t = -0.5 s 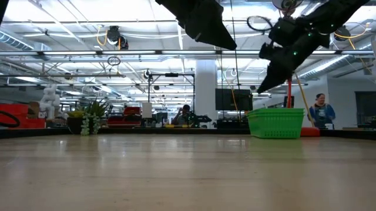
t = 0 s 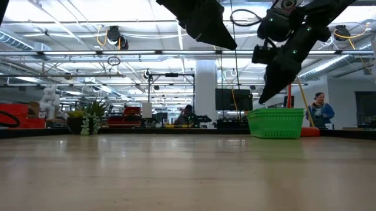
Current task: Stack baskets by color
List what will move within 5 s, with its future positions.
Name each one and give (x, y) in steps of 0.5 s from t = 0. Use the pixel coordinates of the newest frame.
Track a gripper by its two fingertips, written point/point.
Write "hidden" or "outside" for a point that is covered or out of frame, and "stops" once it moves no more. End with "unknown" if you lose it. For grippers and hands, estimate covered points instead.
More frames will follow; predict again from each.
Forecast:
robot's left gripper: (224, 34)/(234, 47) (223, 31)/(235, 43) (216, 12)/(230, 21) (187, 7)/(190, 7) (151, 33)/(152, 33) (124, 46)/(124, 46) (107, 57)/(107, 56) (105, 60)/(105, 60) (101, 54)/(101, 54) (92, 58)/(91, 58) (86, 47)/(86, 47)
robot's right gripper: (262, 99)/(262, 99) (272, 111)/(272, 111) (264, 84)/(264, 84) (270, 39)/(270, 39) (288, 44)/(288, 44) (290, 58)/(290, 58) (294, 56)/(294, 56) (299, 46)/(299, 46) (296, 56)/(296, 56) stops

